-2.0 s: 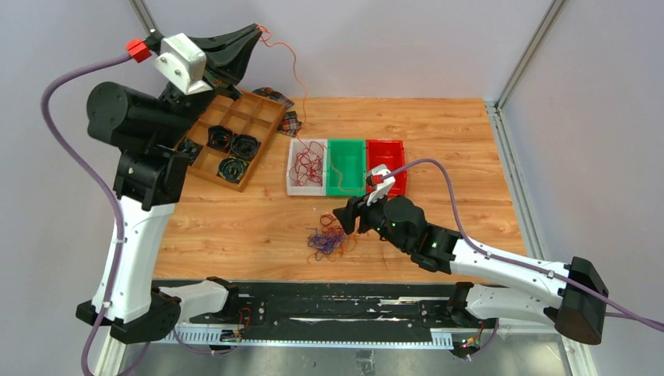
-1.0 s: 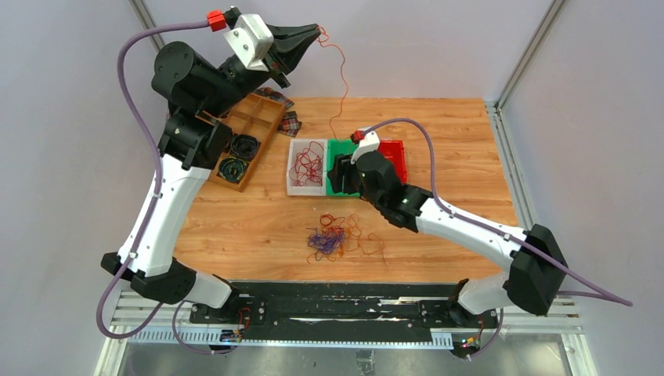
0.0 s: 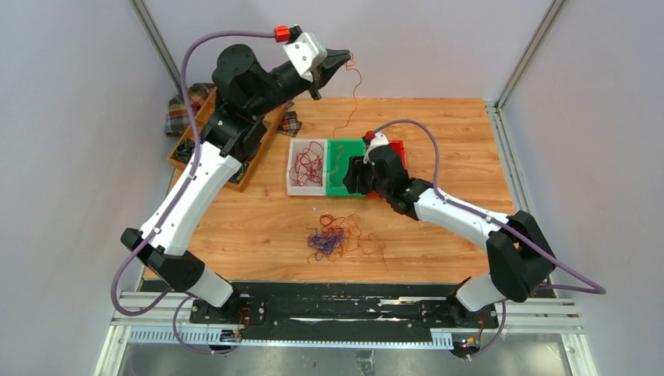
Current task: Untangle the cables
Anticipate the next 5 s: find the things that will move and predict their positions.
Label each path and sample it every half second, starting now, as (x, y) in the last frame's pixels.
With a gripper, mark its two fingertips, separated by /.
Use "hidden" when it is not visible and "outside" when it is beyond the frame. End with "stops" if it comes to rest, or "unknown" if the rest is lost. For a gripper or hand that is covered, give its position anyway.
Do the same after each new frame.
orange cable: (348, 122) (348, 127) (350, 124) (351, 144) (351, 160) (349, 166) (348, 171) stops
robot's left gripper: (350, 55)/(350, 55) (356, 59)/(356, 59) (358, 56)/(358, 56) (358, 115)/(358, 115) (367, 128)/(367, 128) (349, 155)/(349, 155) (361, 160)/(361, 160) (351, 148)/(362, 173) (344, 146)/(353, 172) (345, 159)/(351, 183) (338, 145)/(348, 173)
robot's right gripper: (344, 180)/(359, 177) (355, 177)/(370, 175) (357, 180)/(374, 178) (374, 186)/(394, 185) (384, 187)/(405, 187) (385, 189)/(406, 189) (384, 188)/(405, 188) (385, 188)/(407, 188) (384, 195)/(405, 194) (384, 220)/(404, 219) (373, 249)/(390, 246)

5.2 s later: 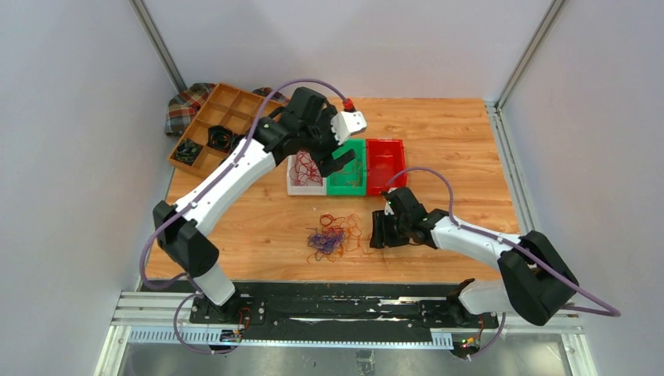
orange cable: (349, 235) (343, 229) (342, 226) (341, 225) (337, 222) (336, 218) (333, 210) (328, 203) (322, 190) (304, 170) (294, 155)
red cable: (331, 227) (331, 227) (331, 227) (331, 227) (330, 226) (329, 226) (328, 226) (326, 226) (324, 222) (321, 224) (321, 237)
robot's left gripper: (329, 139)/(342, 167) (313, 153)/(328, 178) (332, 170)/(339, 196) (340, 182)/(345, 208) (346, 182)/(351, 201) (350, 190)/(350, 190) (340, 163)/(340, 163) (337, 151)/(337, 151) (326, 145)/(326, 145) (305, 127)/(305, 127) (286, 61)/(286, 61)
robot's right gripper: (372, 246)/(383, 244) (375, 223)/(375, 223) (362, 194)/(362, 194) (350, 188)/(351, 188) (348, 185)/(348, 185) (354, 184)/(362, 178) (347, 199)/(362, 187) (319, 191)/(333, 173) (308, 195)/(320, 185) (325, 233)/(335, 226) (342, 238)/(345, 237)

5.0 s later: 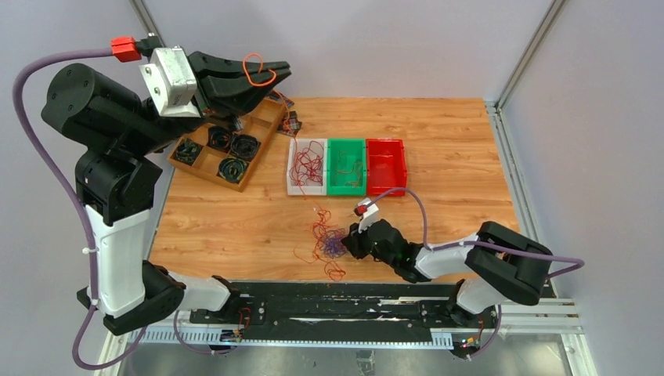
orange cable: (296, 158) (281, 130) (291, 149) (286, 147) (288, 146) (288, 151) (287, 149) (275, 120) (278, 72) (232, 54) (273, 85)
red cable: (325, 243) (285, 181) (312, 241) (289, 224) (305, 215) (315, 227) (320, 242) (325, 259) (345, 267) (356, 268) (349, 249)
robot's left gripper: (289, 67)/(289, 67) (293, 79)/(293, 79) (298, 88)/(298, 88) (299, 94)/(299, 94) (296, 94)/(296, 94) (297, 93)/(297, 93) (292, 88)/(292, 88) (256, 27)/(256, 27) outside outside (289, 26)/(289, 26)
robot's right gripper: (342, 240)/(344, 238) (329, 211)/(347, 196) (295, 199)/(310, 175) (285, 205)/(299, 183) (304, 209)/(321, 186) (289, 199)/(298, 186) (294, 213)/(296, 211) (319, 241)/(322, 237) (321, 241)/(329, 234) (327, 249)/(336, 241) (307, 209)/(323, 194)

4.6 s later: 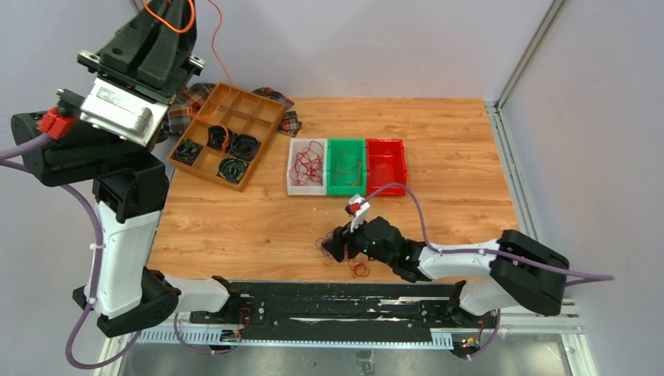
orange cable: (216, 50) (297, 100) (342, 119) (357, 121) (352, 119) (361, 121) (350, 127) (349, 137) (349, 146) (349, 154) (348, 162)
red cable: (359, 268) (344, 241) (335, 229) stops
robot's left gripper: outside (318, 55)/(318, 55) (358, 76)/(358, 76) (371, 62)/(371, 62) (376, 48)/(376, 48) (377, 47)/(377, 47) (383, 41)/(383, 41) (376, 52)/(376, 52) (374, 67)/(374, 67) (379, 82)/(379, 82) (370, 120)/(370, 120)
robot's right gripper: (322, 244)/(336, 233) (302, 199)/(319, 184) (330, 206)/(348, 195) (368, 196)/(387, 193) (372, 196)/(391, 194) (378, 201)/(397, 200) (382, 202)/(400, 202) (384, 204)/(403, 203) (385, 204)/(403, 204) (386, 204)/(404, 204) (392, 202)/(410, 203)

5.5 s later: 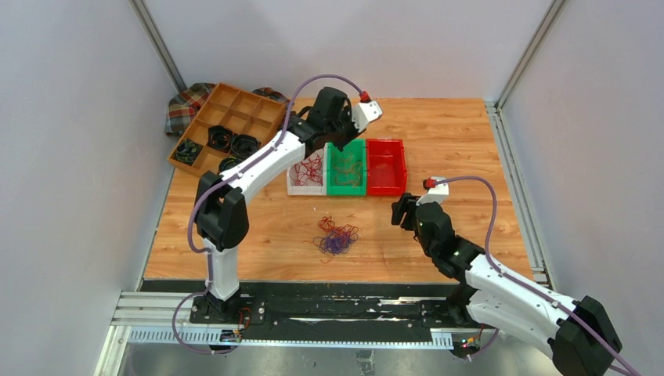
red cable: (336, 231) (336, 231) (336, 231) (336, 231) (336, 230) (335, 230) (346, 238) (353, 243) stops
robot's left gripper: (354, 137)/(354, 137) (347, 155)/(347, 155) (344, 153)/(350, 173) (344, 145)/(347, 170) (318, 175)/(320, 188) (304, 200)/(311, 211) (307, 197)/(316, 206) (315, 202)/(319, 206) (327, 186)/(327, 186) (314, 194)/(318, 204) (311, 206)/(312, 210)
robot's right gripper: (394, 203)/(413, 204) (395, 203)/(414, 204) (397, 202)/(415, 204) (396, 201)/(415, 202) (390, 204)/(407, 204) (337, 211)/(353, 206) (347, 238)/(357, 234) (364, 238)/(374, 234) (372, 229)/(383, 226) (372, 230)/(388, 225) (369, 226)/(384, 221)

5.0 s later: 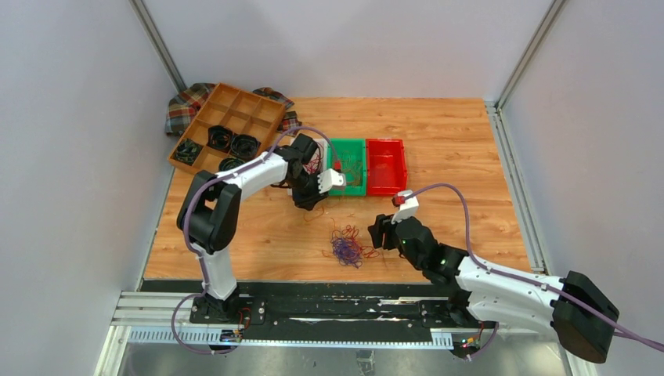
robot's left gripper: (311, 205)/(312, 210) (313, 207)/(313, 207) (326, 178)/(326, 178) (345, 163)/(345, 163) (341, 159)/(347, 176) (340, 135)/(351, 159) (313, 122)/(331, 141) (291, 161)/(307, 181) (317, 207)/(317, 234) (337, 215)/(325, 236) (334, 222)/(330, 227)
robot's right gripper: (369, 227)/(385, 222) (372, 221)/(384, 218) (375, 217)/(387, 214) (379, 216)/(391, 213) (382, 215)/(394, 213) (371, 202)/(391, 200) (367, 207)/(387, 204) (351, 229)/(368, 223) (358, 249)/(371, 243) (365, 242)/(374, 239) (373, 241)/(381, 238)

